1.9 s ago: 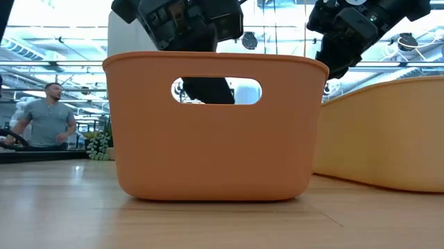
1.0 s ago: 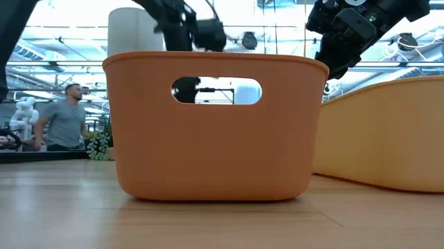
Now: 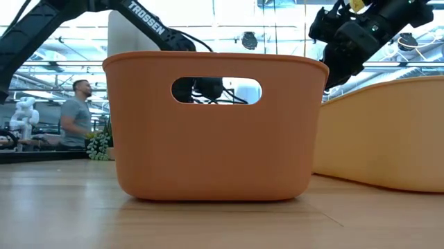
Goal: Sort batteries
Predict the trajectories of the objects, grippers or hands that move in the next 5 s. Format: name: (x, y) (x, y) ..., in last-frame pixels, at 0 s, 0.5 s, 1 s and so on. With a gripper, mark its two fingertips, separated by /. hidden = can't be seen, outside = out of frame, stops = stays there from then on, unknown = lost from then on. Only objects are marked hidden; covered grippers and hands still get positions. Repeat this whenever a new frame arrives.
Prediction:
left gripper: (185, 159)/(197, 158) (185, 162)/(195, 161) (186, 159)/(192, 158) (195, 137)/(201, 136) (204, 115)/(210, 113) (214, 116)/(220, 114) (224, 118)/(231, 115) (221, 128)/(229, 124) (211, 146)/(224, 142) (215, 135)/(230, 131) (218, 110)/(227, 106)

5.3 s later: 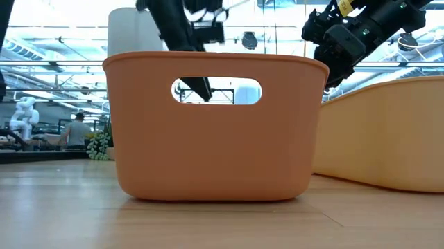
black and gold battery: hidden hidden hidden hidden hidden (220, 88) (229, 61) hidden hidden hidden hidden
left gripper: (205, 101)/(212, 97) (187, 144)/(200, 142) (186, 161)/(197, 160) (188, 163)/(194, 161) (192, 138)/(198, 136) (215, 100)/(219, 97) (227, 67)/(232, 63) (219, 121)/(227, 117) (214, 136)/(229, 130) (217, 119)/(230, 114) (220, 98)/(230, 94)

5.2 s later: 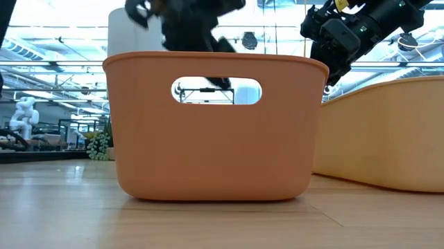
left gripper: (222, 89)/(230, 86) (196, 105)/(206, 103) (175, 123)/(186, 122) (171, 149)/(182, 147) (171, 161)/(181, 159) (173, 162)/(180, 160) (177, 157)/(182, 156) (186, 139)/(191, 137) (203, 102)/(208, 99) (219, 76)/(225, 72) (218, 88)/(225, 85)

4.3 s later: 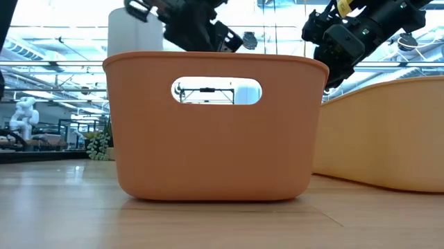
left gripper: (220, 71)/(225, 67) (219, 83)/(225, 80) (220, 92)/(231, 90) (220, 95)/(233, 94) (203, 106)/(215, 105) (186, 118)/(197, 116) (176, 140)/(187, 138) (175, 155)/(186, 153) (175, 162)/(184, 160) (177, 162)/(183, 160) (180, 144)/(186, 142)
right gripper: (310, 95)/(316, 98) (310, 95)/(316, 98) (310, 95)/(316, 98) (310, 96)/(316, 99) (307, 101)/(314, 104) (305, 107)/(312, 109) (302, 104)/(309, 106) stops

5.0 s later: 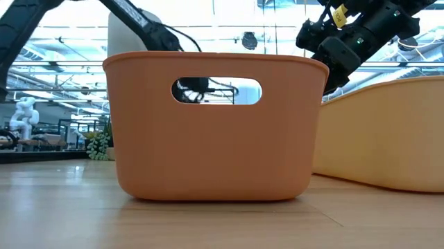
orange plastic bin: (216, 125) (216, 125) (216, 125) (216, 125) (216, 125) (217, 126) (217, 126) (216, 127) (216, 126) (218, 127) (225, 127)
left gripper: (180, 144)/(186, 142) (185, 131)/(191, 129) (209, 112)/(214, 111) (214, 125)/(220, 124) (212, 146)/(222, 145) (213, 154)/(225, 152) (210, 159)/(223, 157) (209, 161)/(221, 160) (208, 162)/(221, 160) (211, 163)/(222, 162) (214, 164)/(222, 163)
right gripper: (302, 103)/(308, 105) (302, 103)/(308, 105) (301, 90)/(307, 92) (309, 86)/(315, 88) (315, 89)/(321, 91) stops

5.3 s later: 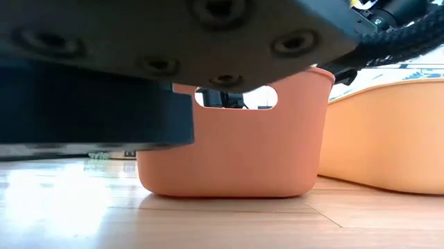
orange plastic bin: (230, 127) (230, 127) (230, 127) (230, 127) (230, 127) (230, 127) (230, 127) (230, 127) (227, 126) (223, 124) (218, 122)
slim brownish battery: hidden hidden hidden (275, 53) (351, 80) hidden hidden hidden hidden hidden hidden
left gripper: (216, 165)/(223, 163) (222, 154)/(228, 152) (228, 119)/(234, 117) (259, 63)/(266, 59) (338, 89)/(345, 84) (338, 99)/(348, 95) (320, 80)/(329, 76) (267, 99)/(275, 96) (235, 129)/(245, 128) (227, 142)/(238, 141) (220, 156)/(232, 154)
right gripper: (312, 89)/(318, 91) (309, 89)/(315, 91) (312, 89)/(318, 91) (325, 86)/(330, 89) (336, 75)/(340, 78) (337, 75)/(341, 77) (337, 75)/(341, 77) (337, 76)/(341, 79) (337, 79)/(341, 82) (338, 82)/(341, 85) (338, 85)/(342, 87)

